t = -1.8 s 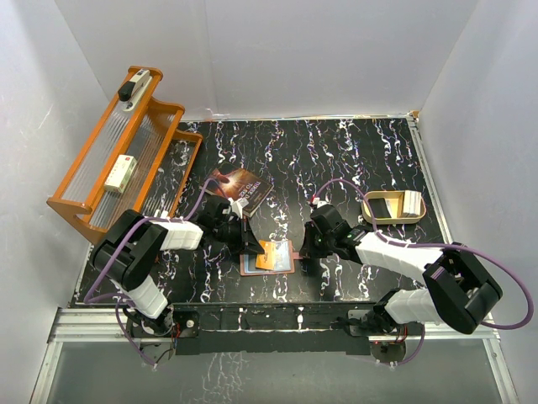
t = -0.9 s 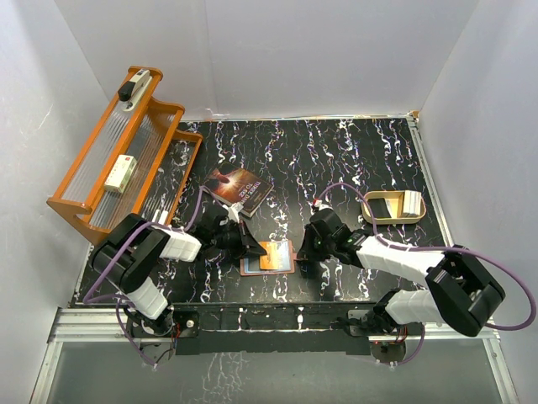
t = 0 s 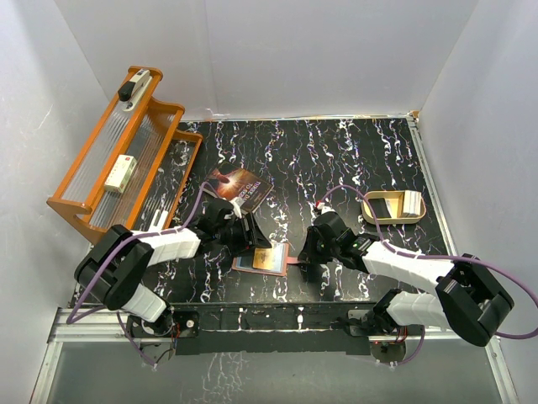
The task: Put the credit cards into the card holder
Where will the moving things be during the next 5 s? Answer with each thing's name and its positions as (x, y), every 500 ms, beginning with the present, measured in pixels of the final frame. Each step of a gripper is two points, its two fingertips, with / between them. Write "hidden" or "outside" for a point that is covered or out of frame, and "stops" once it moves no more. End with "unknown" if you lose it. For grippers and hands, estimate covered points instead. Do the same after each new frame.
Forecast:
orange credit card: (265, 257) (264, 257) (264, 257) (268, 257) (273, 257) (278, 257) (283, 257) (285, 256) (284, 256) (284, 256) hidden
brown leather card holder: (261, 258) (261, 258) (261, 258) (261, 258) (264, 258) (267, 258) (271, 258) (272, 258) (272, 258) (274, 258) (279, 258)
robot's left gripper: (257, 251)/(269, 245) (253, 250)/(267, 244) (253, 250)/(266, 245) (260, 253)/(272, 246) (256, 251)/(270, 245) (262, 254)/(275, 248) (274, 253)/(285, 249) (266, 254)/(282, 250) (242, 252)/(264, 247) (247, 257)/(268, 250) (267, 249)/(281, 241)

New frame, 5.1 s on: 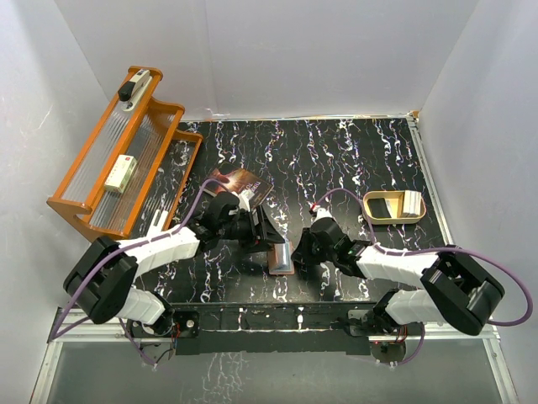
robot's left gripper: (272, 248)/(284, 241) (276, 250)/(283, 247) (281, 252)/(289, 248) (278, 255)/(281, 254) (277, 255)/(282, 253) (268, 253)/(273, 251) (269, 255)/(274, 254) (278, 249)/(281, 248) stops
robot's right gripper: (292, 256)/(294, 256) (298, 255)/(300, 255) (298, 255)/(300, 255) (299, 252)/(301, 252) (292, 252)/(294, 252) (289, 253)/(293, 253) (288, 246)/(294, 246) (293, 245)/(298, 245) (296, 251)/(302, 251) (290, 252)/(296, 253) (288, 253)/(294, 254)

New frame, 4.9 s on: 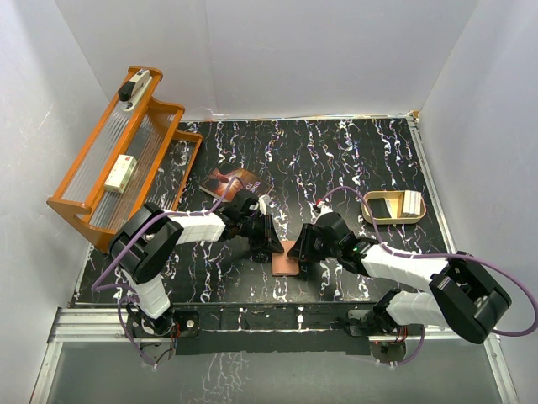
robot's left gripper: (281, 251)/(283, 251) (281, 251)/(283, 251) (281, 251)/(283, 251) (281, 251)/(283, 251) (281, 251)/(283, 251) (281, 251)/(283, 251) (281, 251)/(283, 251) (281, 251)/(283, 251) (280, 251)/(282, 251) (269, 250)/(274, 249) (245, 219)/(269, 216)
robot's right gripper: (288, 253)/(294, 254) (292, 249)/(298, 250) (291, 253)/(296, 253) (288, 252)/(293, 253) (288, 253)/(293, 254) (290, 254)/(293, 254) (290, 254)/(293, 254) (289, 255)/(292, 255) (289, 256)/(291, 256) (286, 255)/(291, 254) (284, 232)/(303, 230)

